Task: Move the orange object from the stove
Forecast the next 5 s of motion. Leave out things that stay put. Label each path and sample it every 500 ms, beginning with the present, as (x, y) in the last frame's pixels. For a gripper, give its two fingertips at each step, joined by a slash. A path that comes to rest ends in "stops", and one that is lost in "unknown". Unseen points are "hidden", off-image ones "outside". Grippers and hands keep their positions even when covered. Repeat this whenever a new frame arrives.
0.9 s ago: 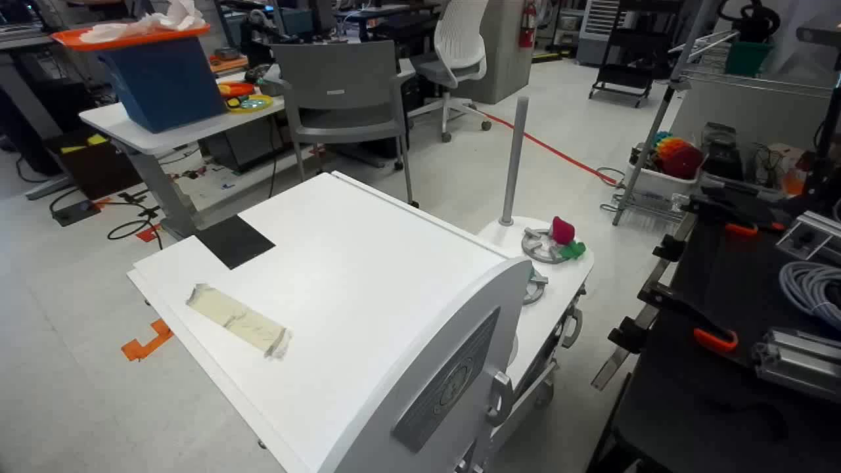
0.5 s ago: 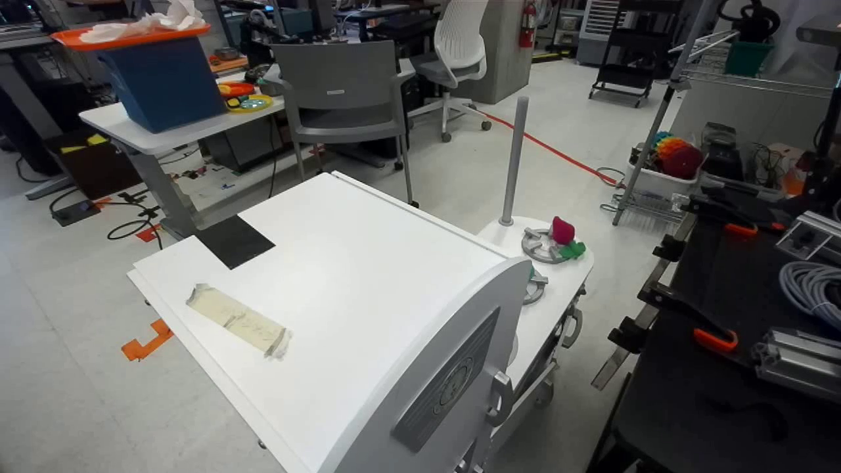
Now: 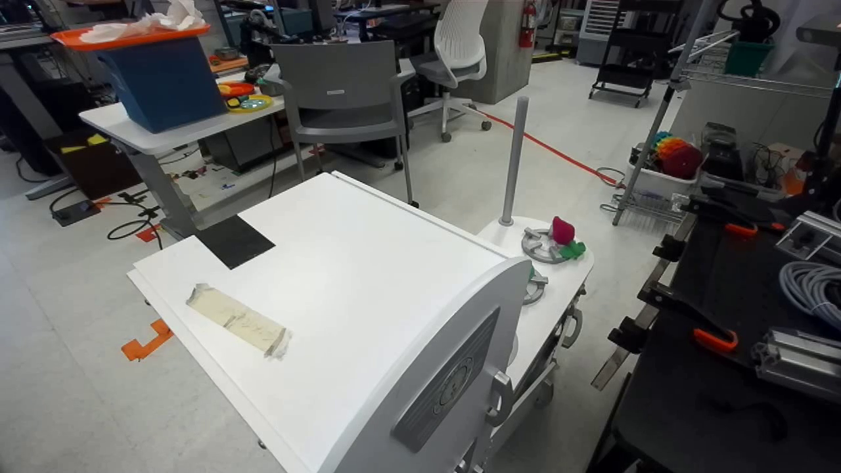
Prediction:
red plush radish with green leaves: (566, 238) (566, 238) (566, 238) (566, 238) (566, 238) (567, 239) (567, 241) (568, 244) (575, 256) (576, 269) (569, 269)
black robot gripper: outside outside outside (606, 148)/(620, 131) (587, 188)/(602, 169) (574, 214)/(587, 197) (567, 224)/(577, 212) (561, 234)/(567, 227) (564, 249)/(569, 244) (564, 263)/(569, 257) (561, 265)/(566, 258)

